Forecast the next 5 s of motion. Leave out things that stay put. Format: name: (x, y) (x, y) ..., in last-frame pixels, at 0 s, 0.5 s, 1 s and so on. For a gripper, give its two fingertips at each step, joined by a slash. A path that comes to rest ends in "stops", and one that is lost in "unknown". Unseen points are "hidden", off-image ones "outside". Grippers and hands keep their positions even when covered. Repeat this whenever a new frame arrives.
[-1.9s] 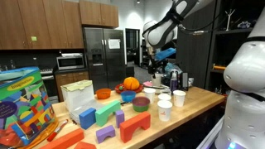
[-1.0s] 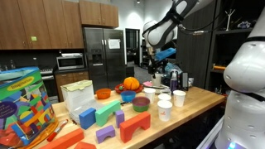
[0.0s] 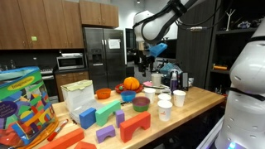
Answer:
gripper: (151, 70)/(145, 77) (147, 72)/(143, 77) (149, 74)/(145, 79) (150, 74)/(145, 79) (150, 74)/(146, 80) (159, 76)/(157, 82) (164, 72)/(164, 78) (164, 70)/(165, 75) (164, 70)/(165, 75) (166, 72)/(166, 77) (169, 78)/(168, 82)

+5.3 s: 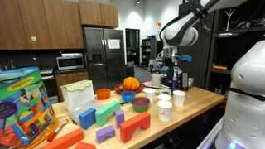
white paper cup marked 3: (179, 99) (179, 99) (179, 99) (179, 99) (179, 99) (179, 99) (179, 99) (180, 98) (180, 96) (176, 91) (171, 85)
gripper: (171, 84)/(170, 87) (172, 83)/(171, 86) (178, 84)/(176, 87) (181, 86)/(179, 88) (181, 88)/(178, 90) (182, 90)/(179, 93) (184, 93)/(181, 95) (183, 94)/(182, 95) (181, 93)/(181, 93) (177, 88)/(177, 88) (171, 80)/(171, 80)

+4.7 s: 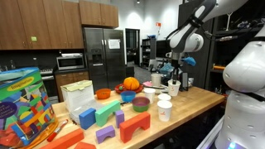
white paper cup marked 3: (174, 88) (168, 82) (160, 78) (155, 77) (150, 77) (146, 80) (147, 81) (149, 82) (150, 84) stops
gripper: (174, 84)/(174, 84) (168, 77)/(168, 77) (160, 74)/(160, 74) (155, 71)/(155, 72) (149, 73)/(149, 73) (145, 76)/(145, 76) (148, 78)/(148, 78) (150, 79)/(150, 79) (150, 81)/(150, 81) stops

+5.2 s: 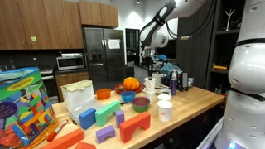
white paper cup marked 3: (150, 85) (149, 86) (149, 87) (149, 89) (150, 91) (150, 93) stops
gripper: (150, 82)/(150, 82) (150, 83)/(150, 83) (150, 84)/(150, 84) (151, 85)/(151, 85) (150, 87)/(150, 87) (151, 89)/(151, 89) (151, 88)/(151, 90) (151, 86)/(151, 89) (152, 81)/(152, 84) (158, 76)/(159, 79) (167, 78)/(171, 81)

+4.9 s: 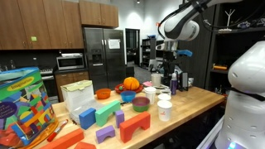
gripper: (166, 77)/(169, 80) (167, 75)/(173, 79) (163, 76)/(171, 80) (158, 78)/(168, 82) (153, 85)/(166, 89) (154, 94)/(169, 97) (154, 97)/(168, 100) (151, 96)/(165, 99) (146, 95)/(160, 99) (148, 96)/(161, 99) (149, 99)/(162, 101)

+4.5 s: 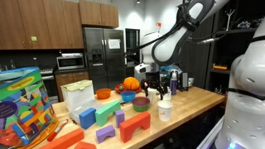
white paper cup marked 2: (164, 111) (164, 111) (164, 111) (164, 110) (163, 109) (162, 107) (159, 103) (151, 95) (143, 88) (140, 81) (146, 78)
gripper: (148, 96)/(161, 99) (149, 99)/(162, 101) (150, 102)/(164, 104) (154, 105)/(161, 106) (157, 106)/(158, 106) (159, 106)/(159, 106) (154, 101)/(154, 101) (145, 95)/(146, 95) (135, 84)/(136, 85) (137, 76)/(137, 76) (145, 74)/(145, 74)

